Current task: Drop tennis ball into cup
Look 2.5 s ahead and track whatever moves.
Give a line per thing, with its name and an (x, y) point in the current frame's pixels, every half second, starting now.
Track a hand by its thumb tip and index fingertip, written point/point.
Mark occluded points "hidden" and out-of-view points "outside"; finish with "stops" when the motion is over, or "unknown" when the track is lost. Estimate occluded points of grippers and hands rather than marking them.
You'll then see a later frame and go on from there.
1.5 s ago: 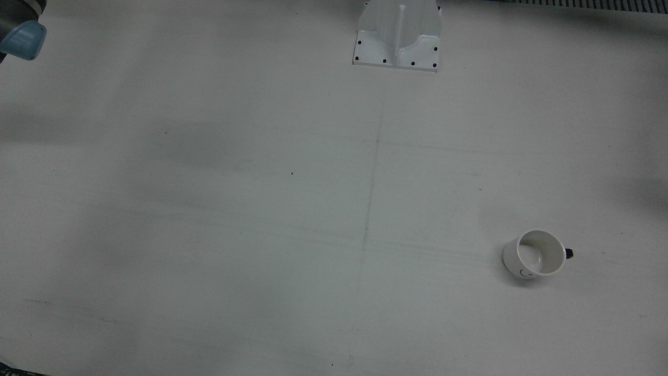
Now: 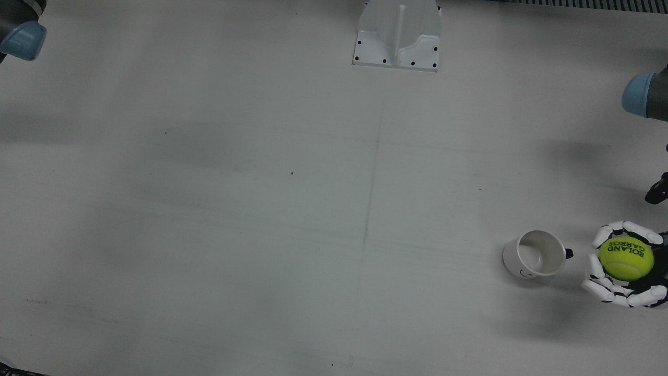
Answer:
yellow tennis ball: (626, 258) (610, 254) (595, 251) (579, 248) (559, 252) (540, 257)
white and black robot hand: (595, 247)/(591, 255) (582, 240)/(570, 261) (568, 234)/(549, 266) (556, 229)/(530, 272) outside outside

